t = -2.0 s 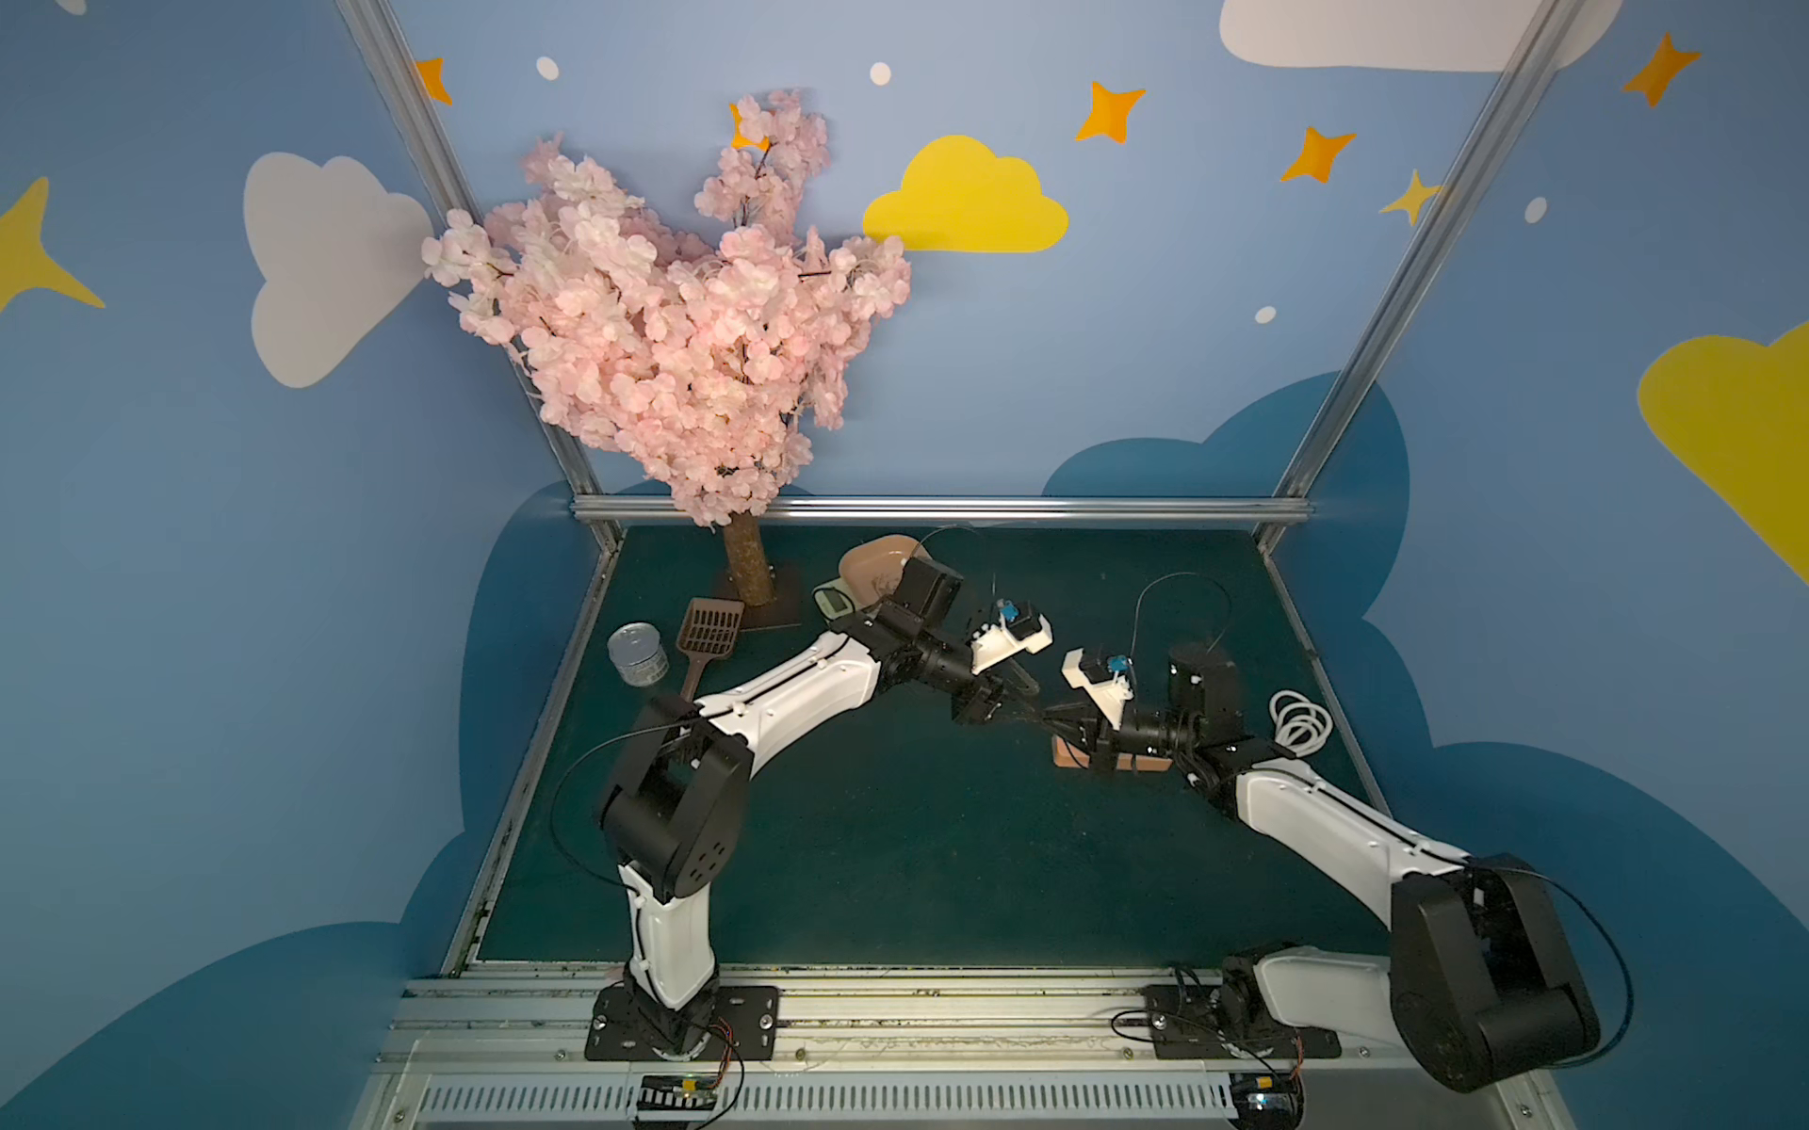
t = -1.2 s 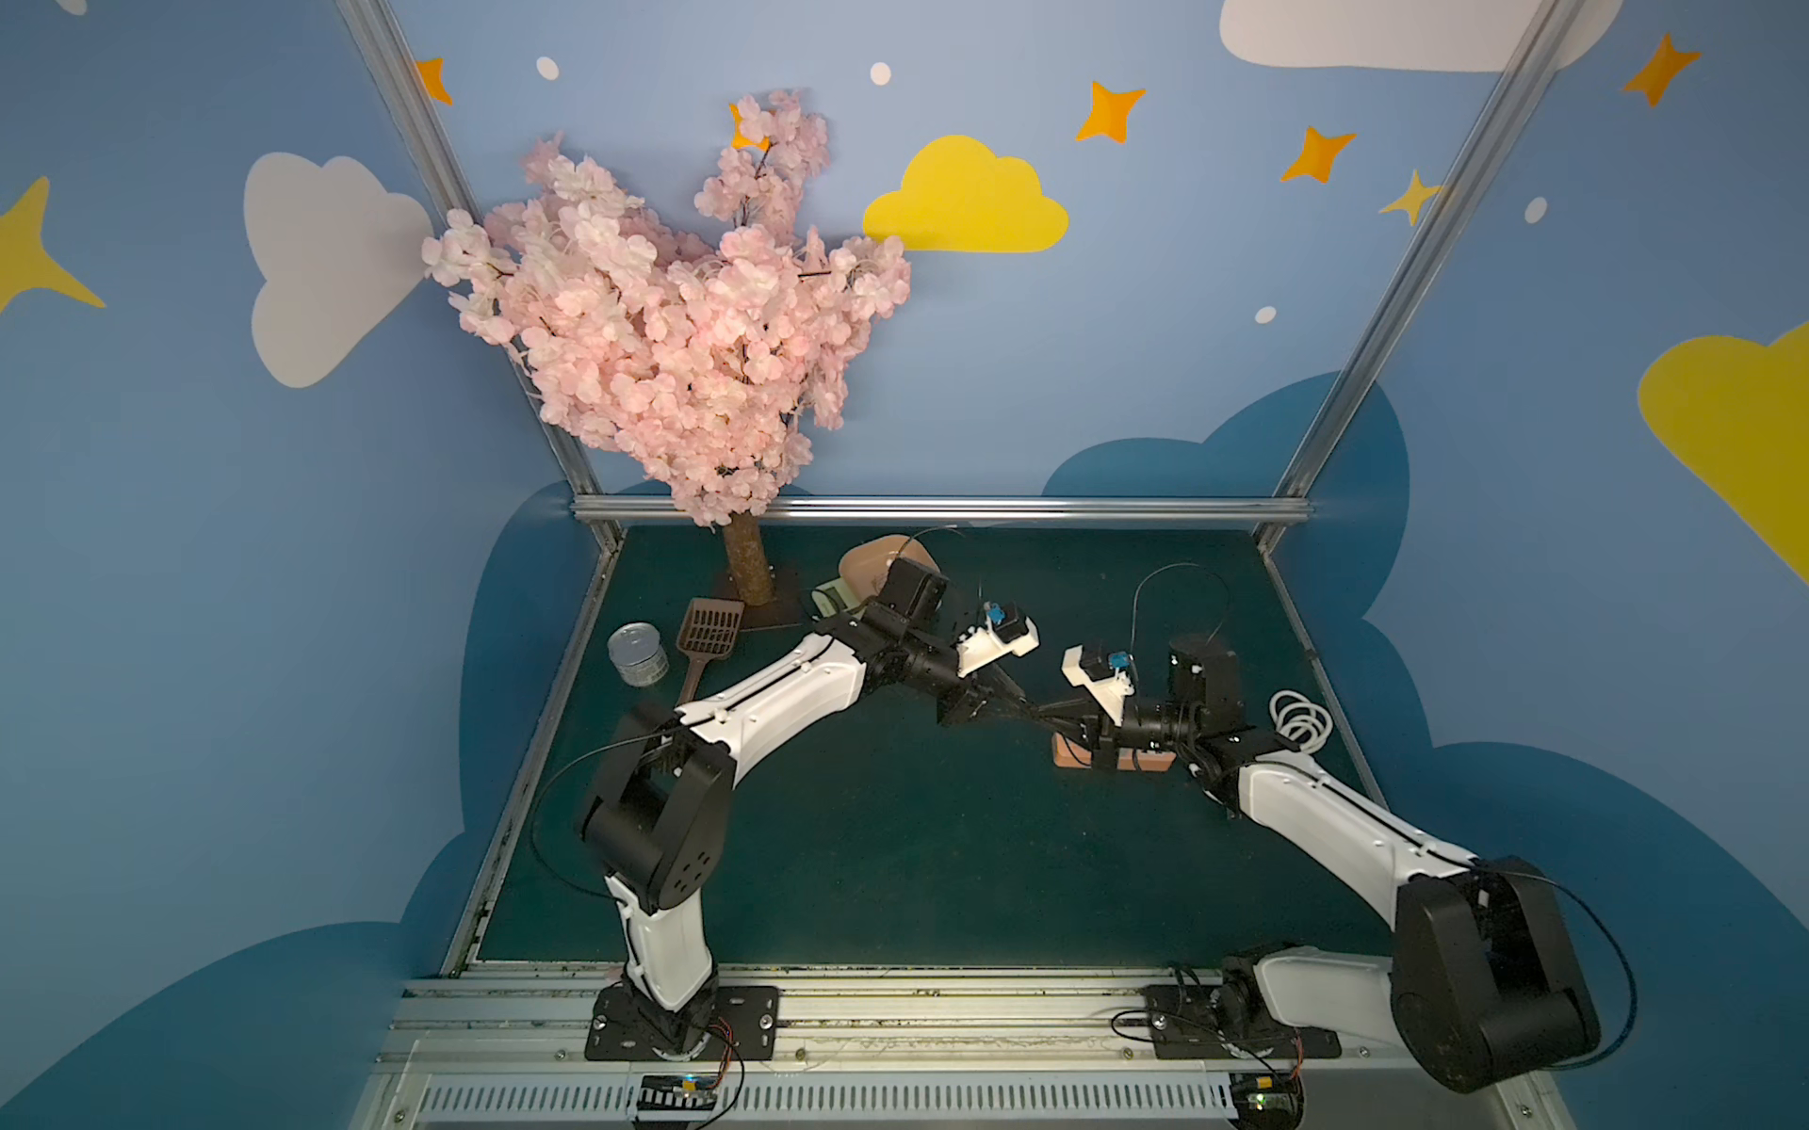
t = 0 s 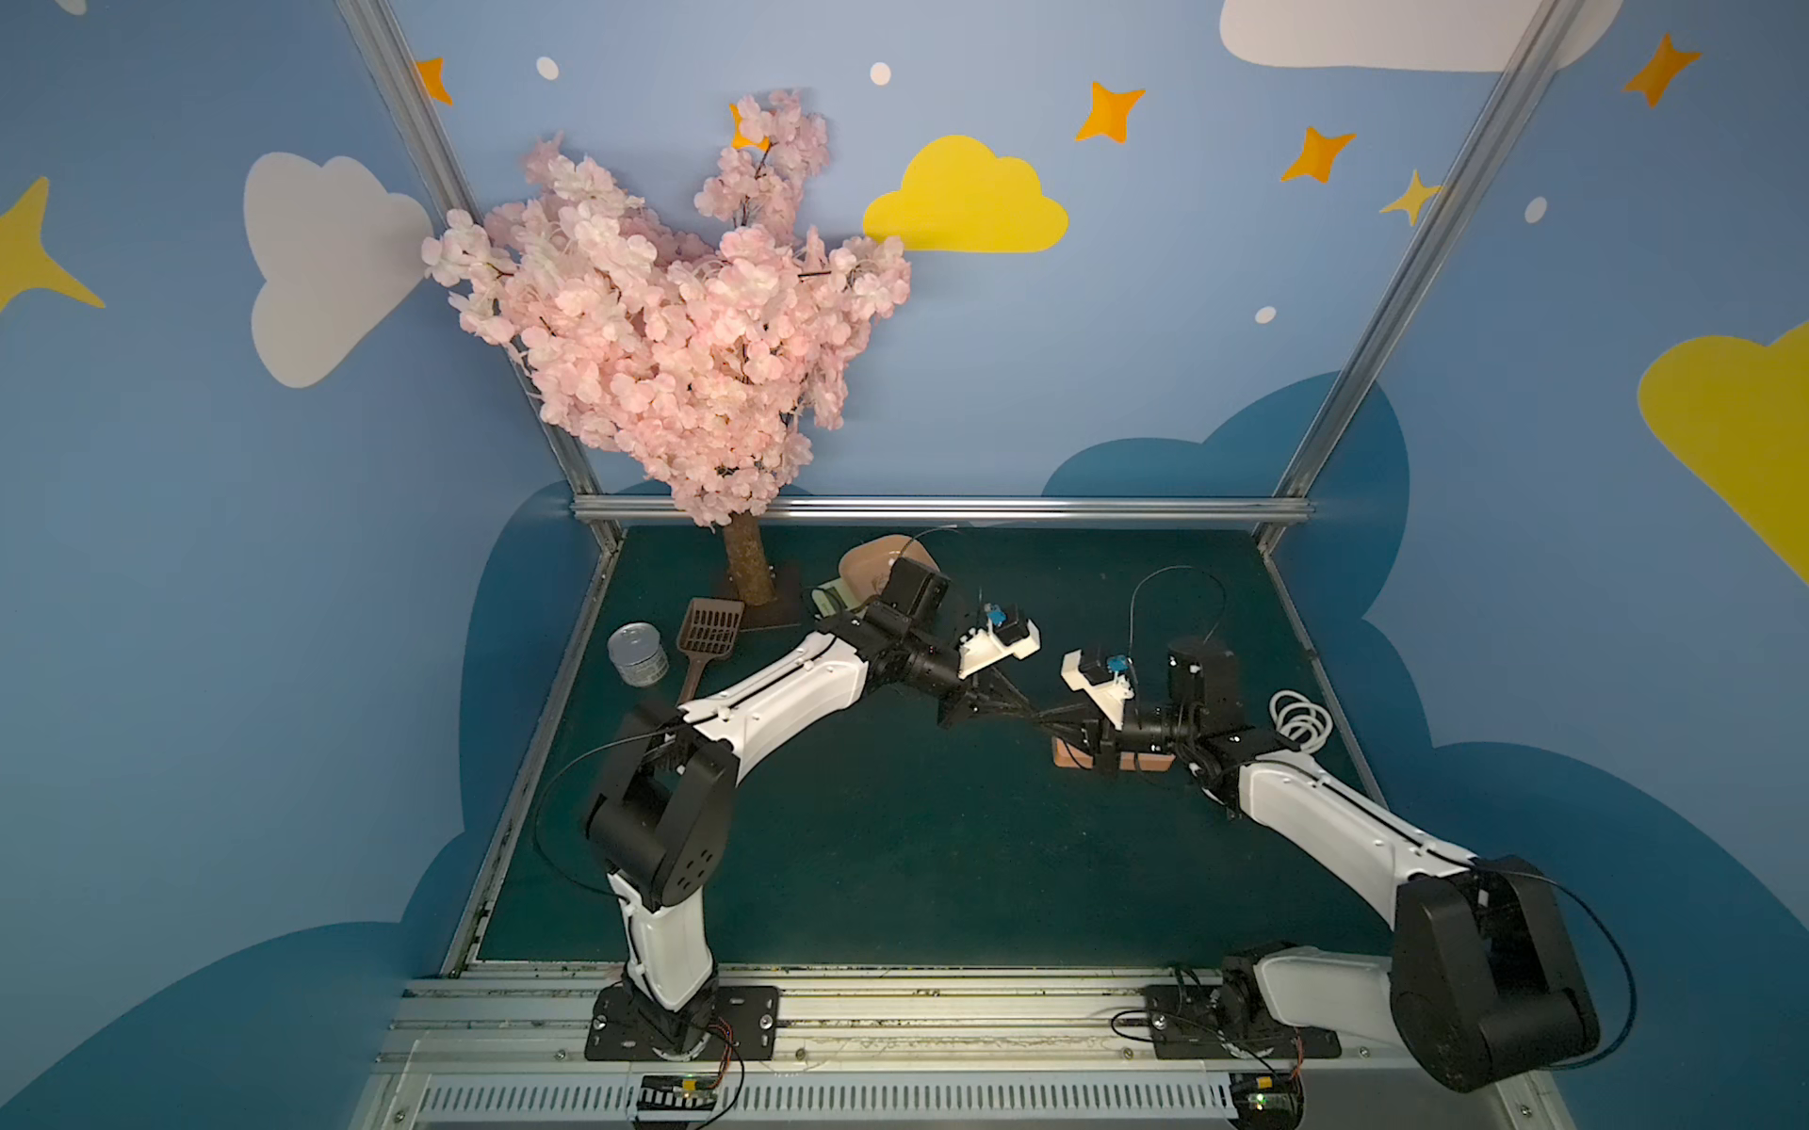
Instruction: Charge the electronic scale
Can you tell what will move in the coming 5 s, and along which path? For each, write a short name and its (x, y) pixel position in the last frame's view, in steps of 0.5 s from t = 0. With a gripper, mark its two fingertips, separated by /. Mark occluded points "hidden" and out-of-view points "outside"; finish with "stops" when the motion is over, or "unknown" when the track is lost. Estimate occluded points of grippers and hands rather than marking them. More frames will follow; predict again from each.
green electronic scale with tan tray: (879, 588) (879, 588) (879, 588) (879, 588) (879, 588) (879, 588) (879, 588) (879, 588) (884, 588) (893, 619) (897, 667)
left gripper: (1037, 712)/(1035, 718) (1037, 712)/(1035, 718) (1037, 712)/(1035, 718) (1039, 712)/(1036, 718) (1040, 701)/(1036, 722) (958, 628)/(951, 660) (879, 560)/(872, 591) (876, 549)/(871, 579) (876, 553)/(870, 573) (876, 590)/(871, 605) (876, 648)/(870, 662)

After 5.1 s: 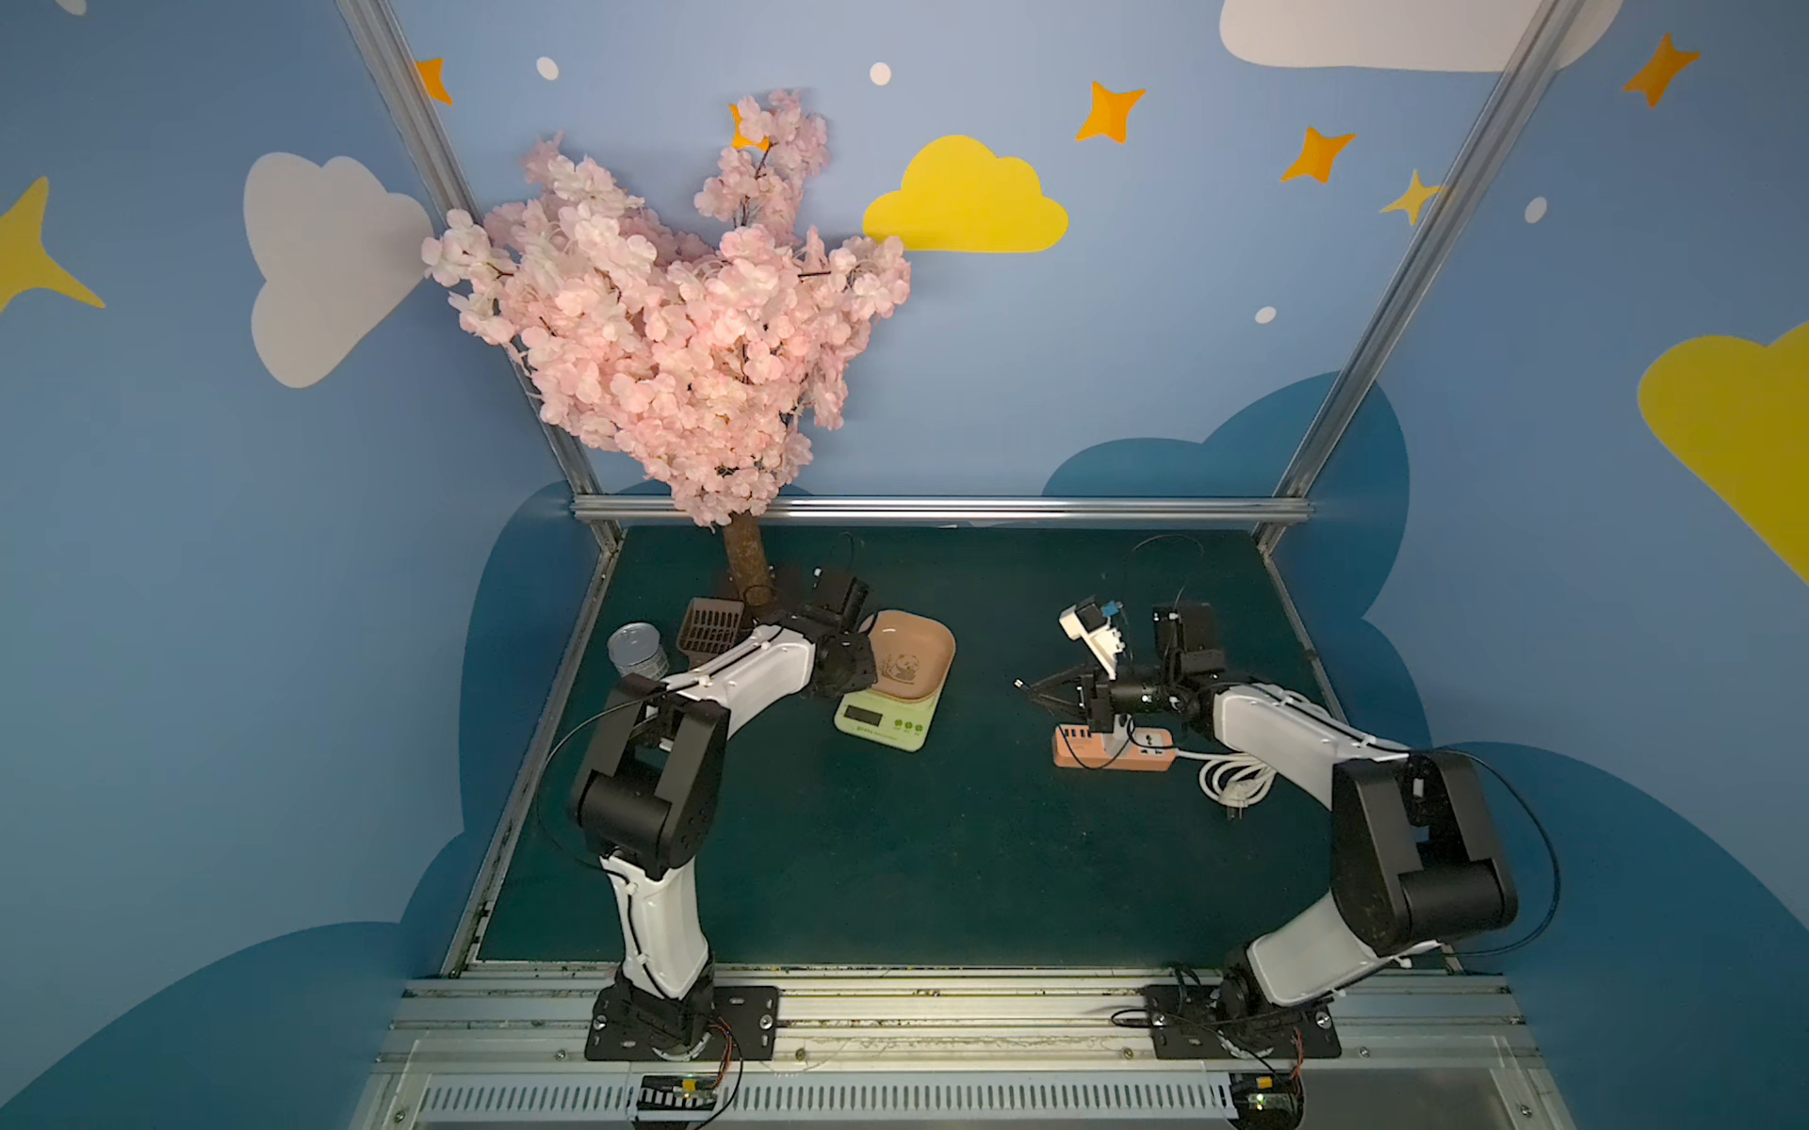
green electronic scale with tan tray: (896, 678) (896, 678) (899, 678) (919, 664) (934, 654) (944, 650) (951, 651) stops
left gripper: (873, 664)/(868, 678) (871, 636)/(865, 650) (876, 638)/(871, 653) (886, 640)/(881, 651) (897, 634)/(892, 644) (907, 626)/(901, 637) (914, 626)/(908, 637) stops

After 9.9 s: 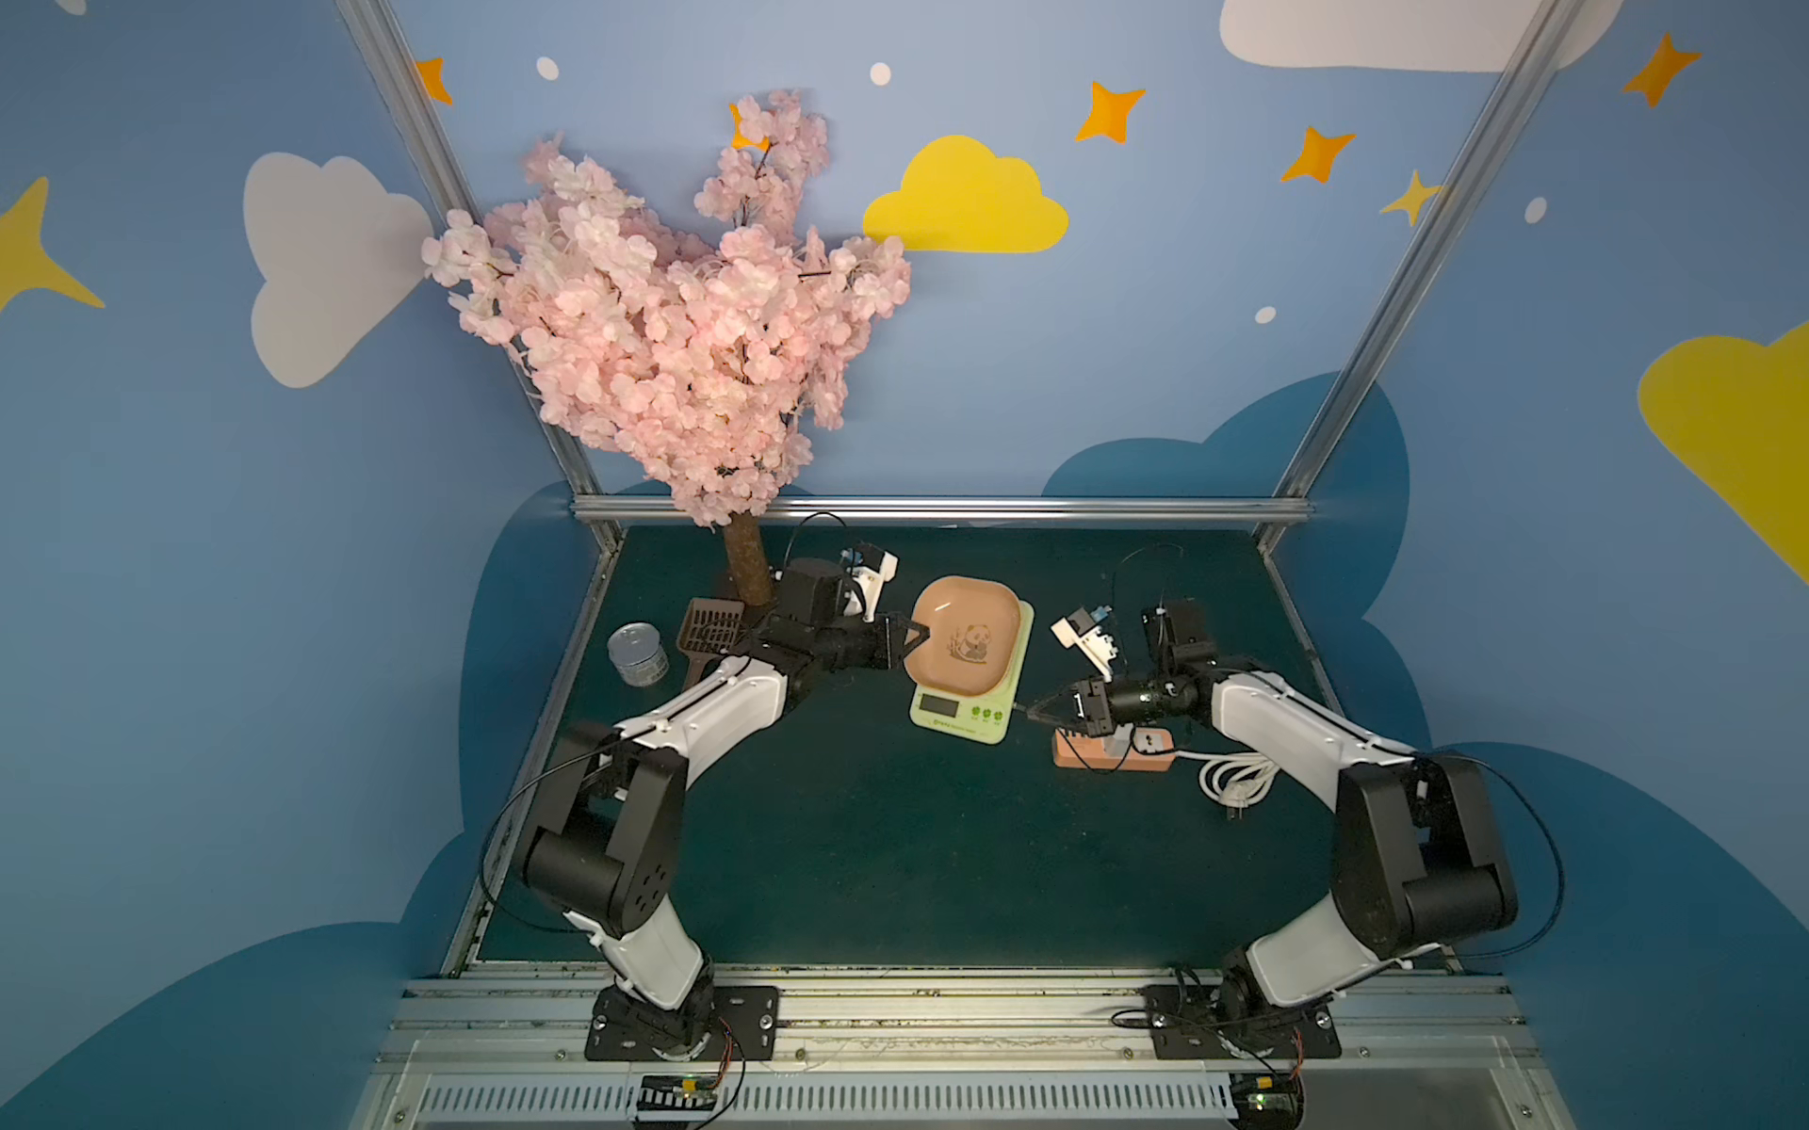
green electronic scale with tan tray: (967, 658) (967, 658) (967, 660) (964, 661) (969, 663) (969, 666) (958, 674) (953, 686) stops
left gripper: (930, 630)/(924, 641) (928, 630)/(922, 641) (927, 632)/(922, 644) (925, 635)/(919, 646) (929, 636)/(923, 647) (929, 639)/(924, 650) (919, 652)/(914, 664) (915, 667)/(912, 681) (922, 662)/(920, 685) (871, 631)/(872, 670) (782, 670)/(787, 710)
right gripper: (1026, 709)/(1026, 715) (1024, 709)/(1024, 715) (1021, 709)/(1021, 715) (1018, 707)/(1018, 712) (1019, 709)/(1019, 715) (1023, 710)/(1023, 718) (1041, 694)/(1042, 709) (1080, 663)/(1086, 686) (1131, 644)/(1139, 674) (1175, 654)/(1170, 687) (1184, 685)/(1172, 719)

